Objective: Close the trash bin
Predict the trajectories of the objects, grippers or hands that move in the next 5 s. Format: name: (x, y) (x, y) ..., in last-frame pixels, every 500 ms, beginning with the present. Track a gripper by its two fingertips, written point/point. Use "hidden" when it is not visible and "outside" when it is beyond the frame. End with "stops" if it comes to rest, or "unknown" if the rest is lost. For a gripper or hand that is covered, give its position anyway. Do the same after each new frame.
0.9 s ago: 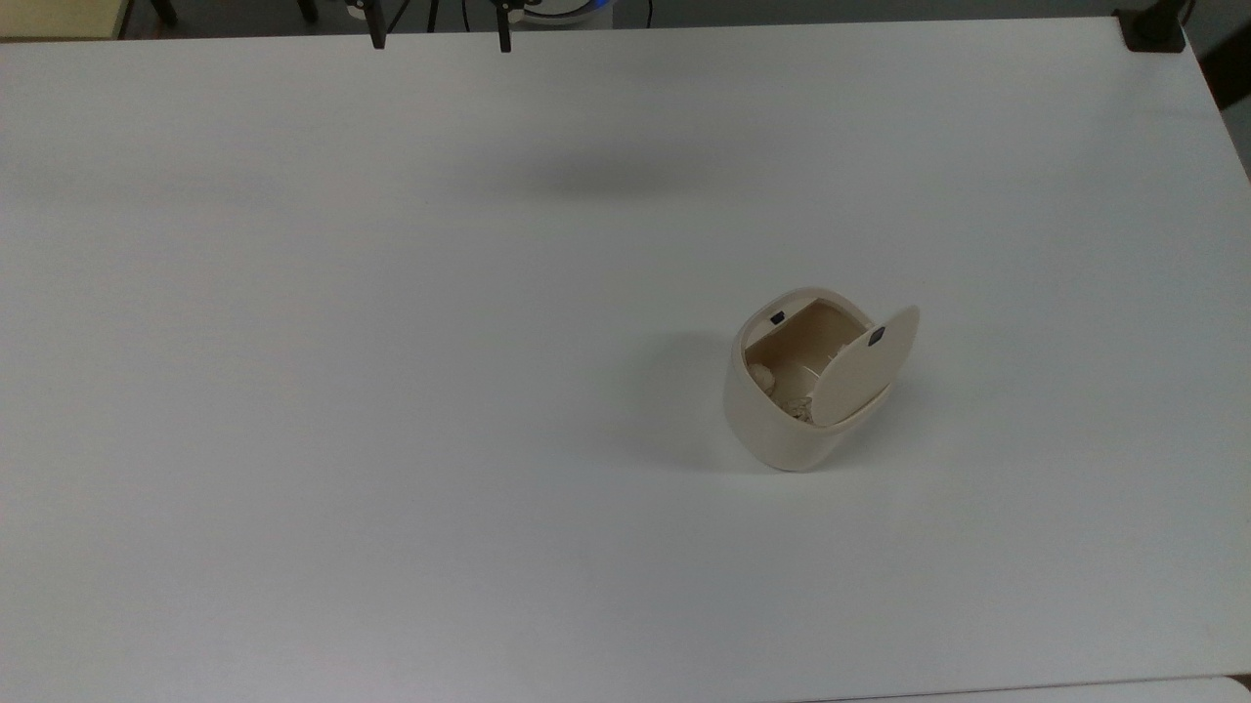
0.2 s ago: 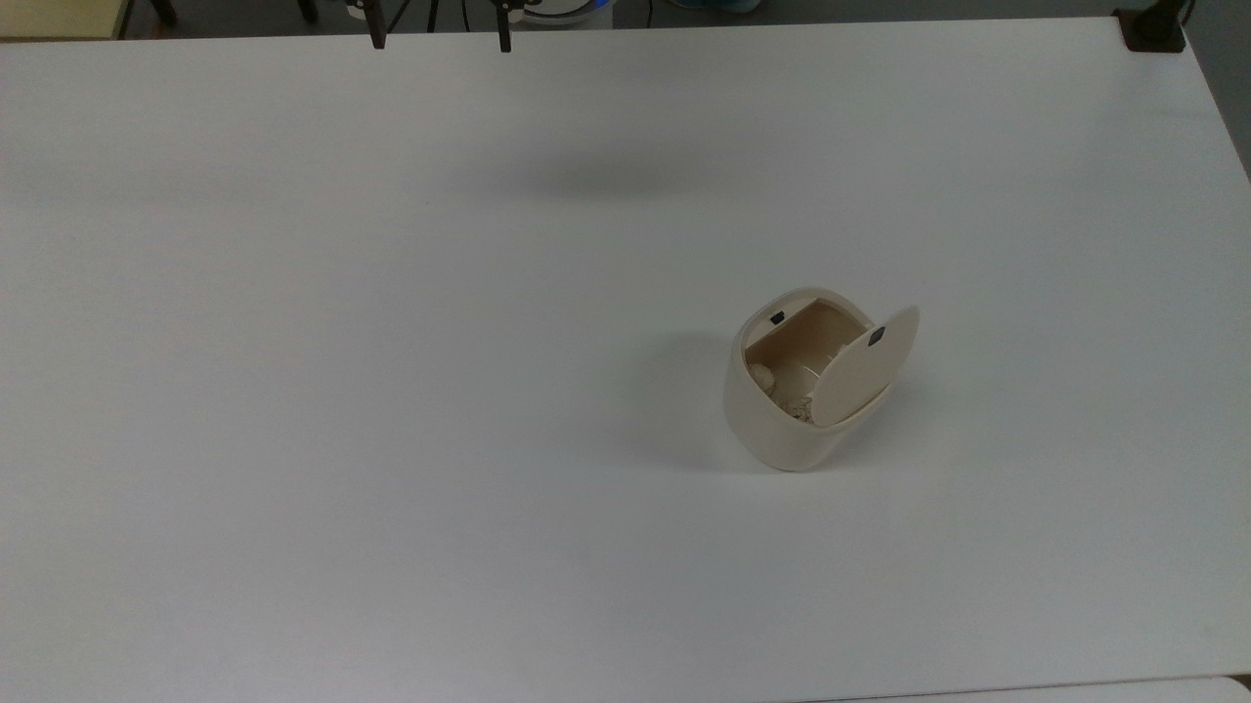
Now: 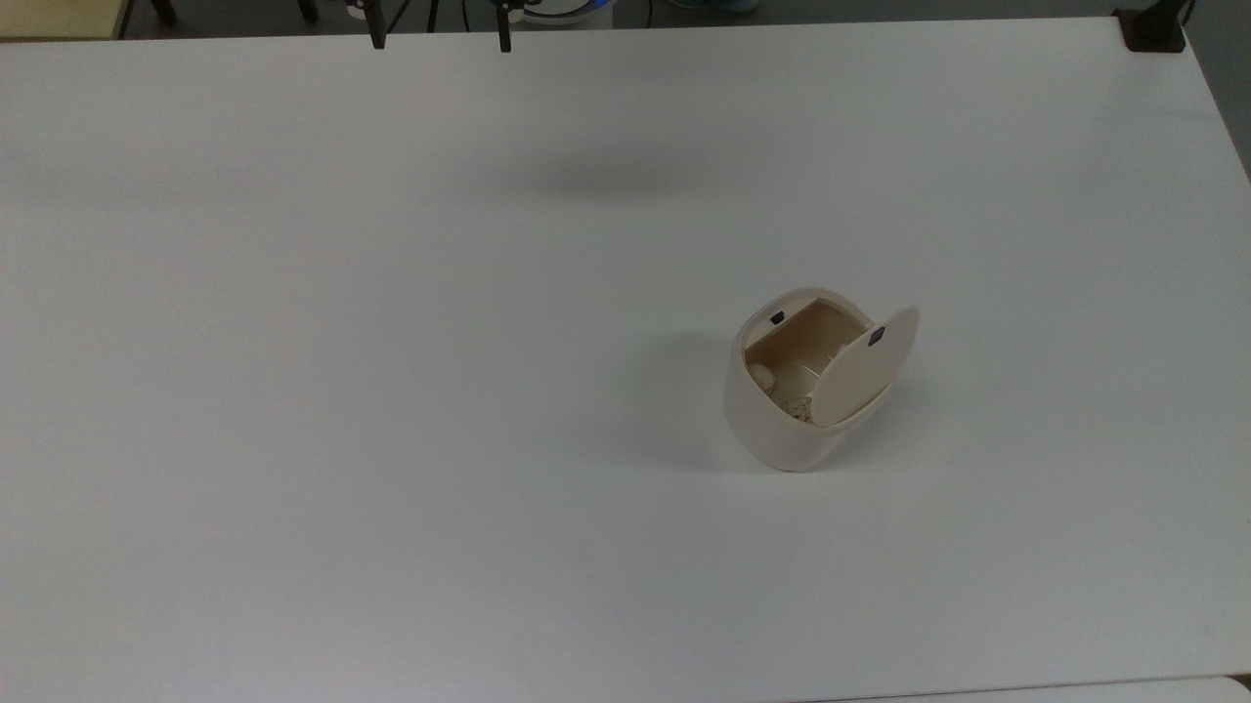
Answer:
gripper: (389, 52)/(503, 56) (389, 52)/(503, 56) (388, 52)/(502, 56) (387, 51)/(501, 56) (428, 57)/(540, 52) (531, 99)/(640, 112) (719, 228)/(786, 253) (843, 323)/(844, 324) (885, 342)/(886, 342) (889, 342)/(890, 343) (880, 349)/(881, 349)

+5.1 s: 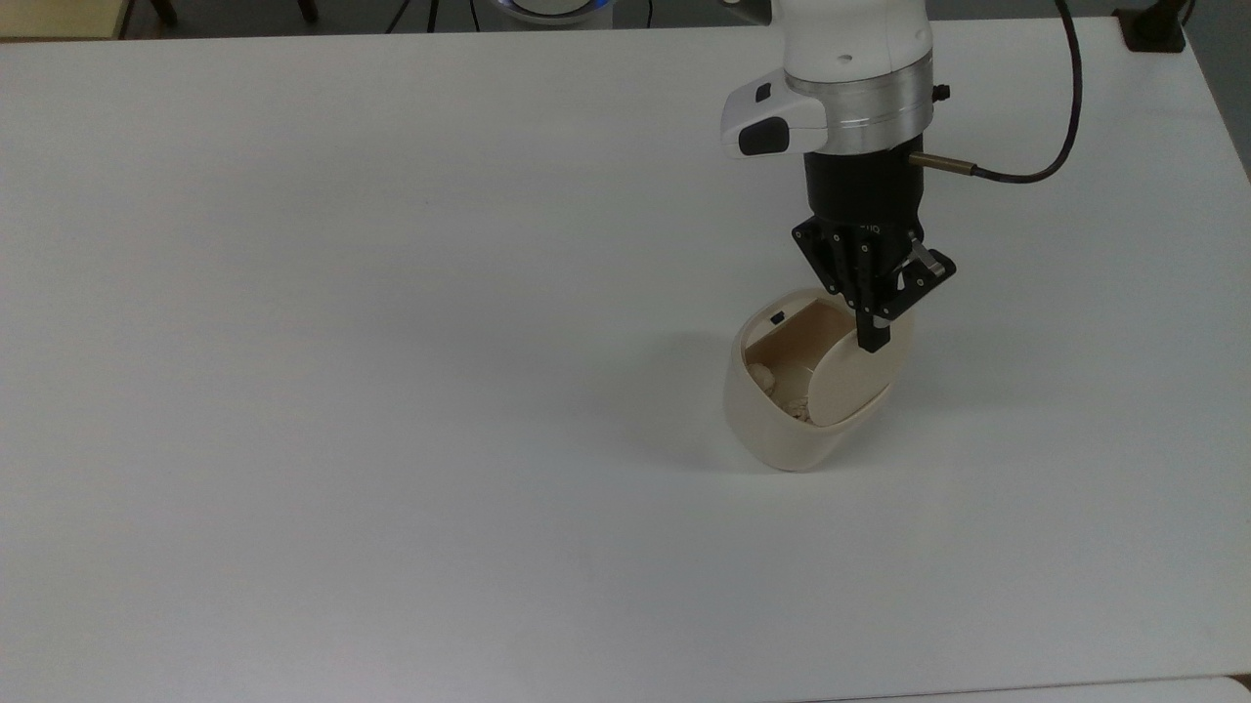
beige trash bin lid: (860, 367) (843, 359) (824, 357) (816, 357) (807, 356) stops
gripper: (875, 350)/(876, 351) (840, 351)/(841, 351) (810, 339)/(811, 340) (794, 338)/(794, 338) (788, 337)/(789, 337) (787, 325)/(788, 326) (679, 188)/(680, 189) (554, 66)/(558, 68) (478, 46)/(502, 50) (359, 26)/(469, 33) (359, 33)/(470, 40)

